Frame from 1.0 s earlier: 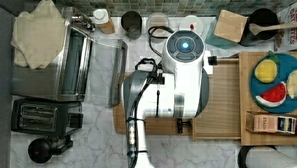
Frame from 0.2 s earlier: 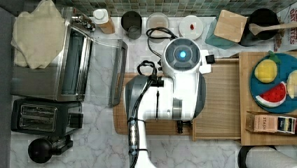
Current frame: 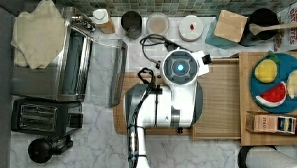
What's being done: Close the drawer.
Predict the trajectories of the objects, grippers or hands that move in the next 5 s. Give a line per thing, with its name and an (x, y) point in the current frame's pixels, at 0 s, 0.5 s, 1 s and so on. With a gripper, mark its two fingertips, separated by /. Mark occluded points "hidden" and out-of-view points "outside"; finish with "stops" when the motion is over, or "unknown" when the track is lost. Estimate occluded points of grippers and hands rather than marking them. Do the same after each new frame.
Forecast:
wooden drawer with black handle: (216, 98) (216, 98) (216, 98) (216, 98) (216, 98) (217, 98) (226, 98) (244, 98) (262, 98) stops
gripper: (176, 76)/(172, 74) (174, 93)/(169, 92) (171, 99)/(168, 98) (171, 96)/(167, 95) (172, 92)/(168, 92) (178, 97)/(175, 97) (191, 96)/(187, 96) (212, 94)/(208, 94) (230, 94)/(226, 95) stops

